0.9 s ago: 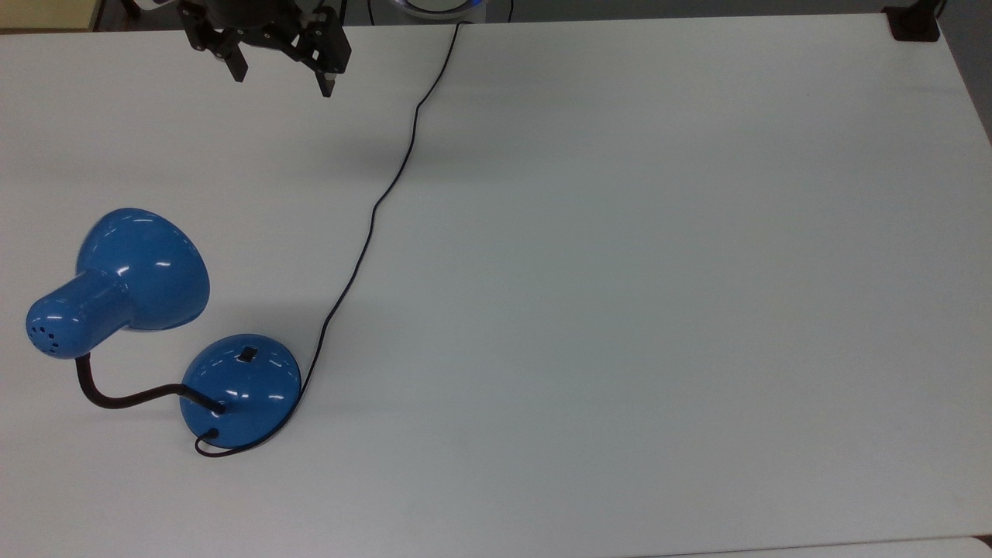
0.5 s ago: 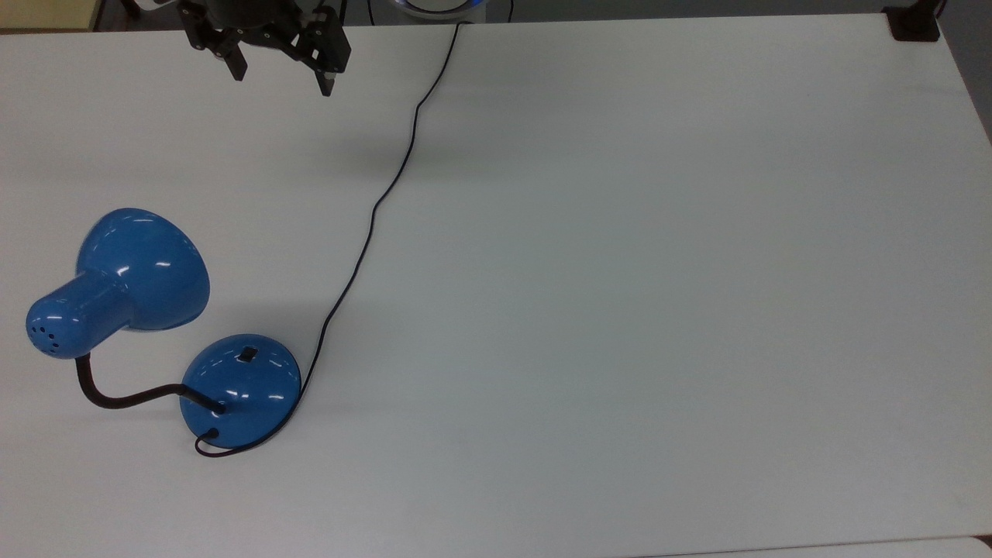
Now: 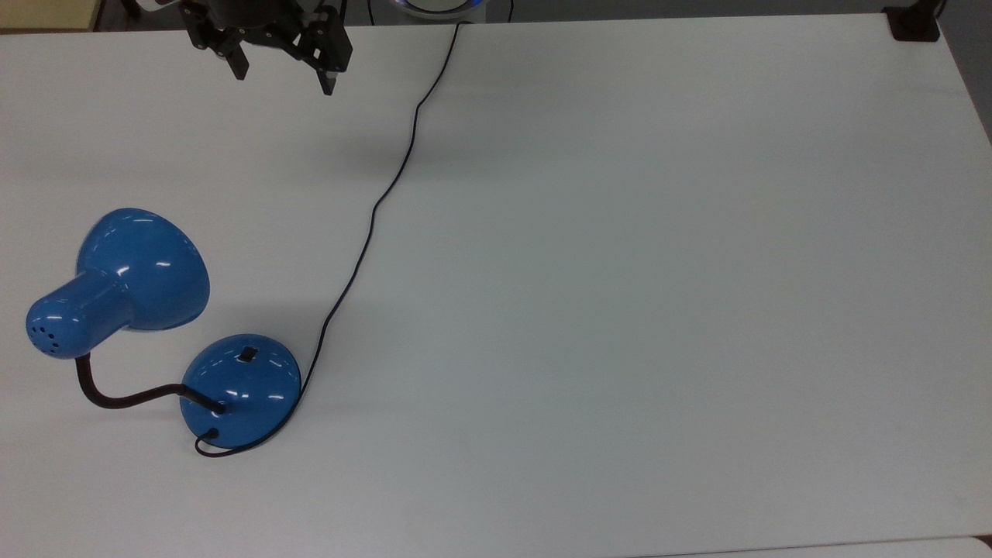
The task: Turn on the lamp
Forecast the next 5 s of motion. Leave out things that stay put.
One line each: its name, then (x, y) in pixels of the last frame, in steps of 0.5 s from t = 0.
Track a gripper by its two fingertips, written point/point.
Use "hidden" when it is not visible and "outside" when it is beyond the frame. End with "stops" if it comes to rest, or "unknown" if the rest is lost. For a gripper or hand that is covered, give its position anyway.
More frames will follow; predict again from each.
gripper: (248, 76)/(325, 89) (246, 72)/(324, 85) (247, 73)/(323, 86) (268, 82)/(308, 89) (268, 117)/(279, 119) (262, 199)/(270, 202) (262, 260)/(269, 262) (252, 318)/(259, 320) (239, 339)/(246, 342) (241, 355)/(248, 358) (241, 356)/(247, 359)

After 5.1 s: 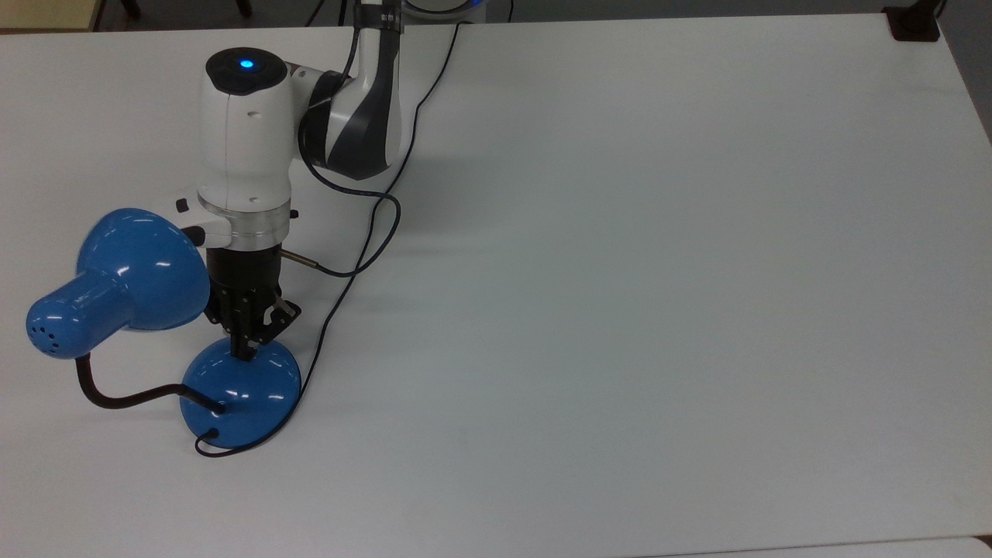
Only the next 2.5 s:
gripper: (241, 357)/(248, 359) (239, 366)/(246, 369) (237, 370)/(244, 372) (241, 338)/(250, 341) (254, 243)/(285, 256) (267, 119)/(343, 133)

